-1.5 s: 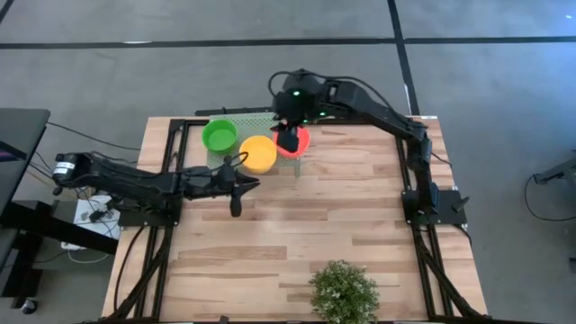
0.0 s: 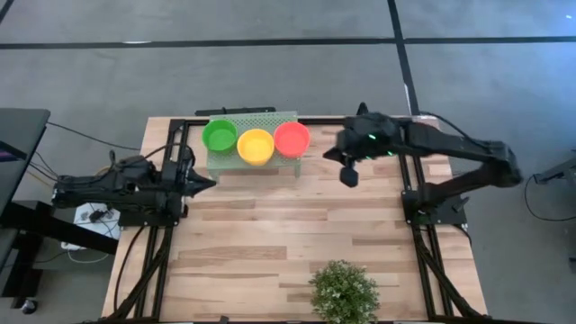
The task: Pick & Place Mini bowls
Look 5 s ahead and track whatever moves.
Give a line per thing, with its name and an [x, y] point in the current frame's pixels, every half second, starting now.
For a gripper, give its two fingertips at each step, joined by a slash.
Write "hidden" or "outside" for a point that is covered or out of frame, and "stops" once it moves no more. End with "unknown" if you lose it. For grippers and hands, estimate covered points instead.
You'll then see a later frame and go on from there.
robot's right gripper: [322, 157]/[322, 156] [352, 162]/[352, 161] [361, 169]/[361, 169] [359, 184]/[359, 184] [359, 191]/[359, 190] stops

